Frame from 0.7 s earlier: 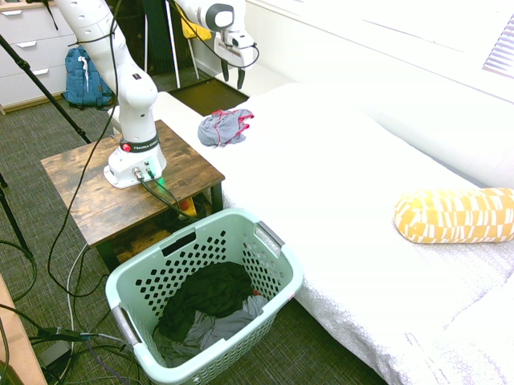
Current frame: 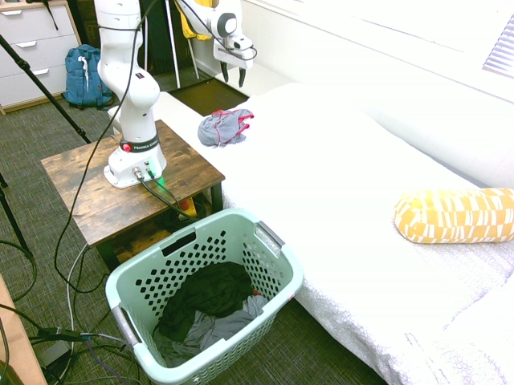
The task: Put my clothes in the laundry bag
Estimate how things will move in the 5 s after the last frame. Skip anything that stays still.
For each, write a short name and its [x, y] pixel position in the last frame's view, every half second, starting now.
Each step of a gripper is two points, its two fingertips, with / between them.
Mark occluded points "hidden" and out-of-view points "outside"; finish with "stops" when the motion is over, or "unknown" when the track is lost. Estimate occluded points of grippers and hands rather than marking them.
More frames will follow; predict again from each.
gray garment with red trim: [225, 128] [225, 128] [225, 128] [225, 128] [225, 128] [225, 128] [237, 112] [217, 98] [185, 127] [171, 214] [181, 303]
robot gripper: [226, 83]/[241, 87] [215, 107]/[230, 112] [210, 121]/[224, 126] [212, 122]/[223, 127] [214, 120]/[221, 127] [220, 117]/[223, 122] [236, 80]/[239, 84] [219, 36]/[223, 40] [182, 55]/[186, 60] [152, 157]/[156, 162] [159, 193]/[166, 198]

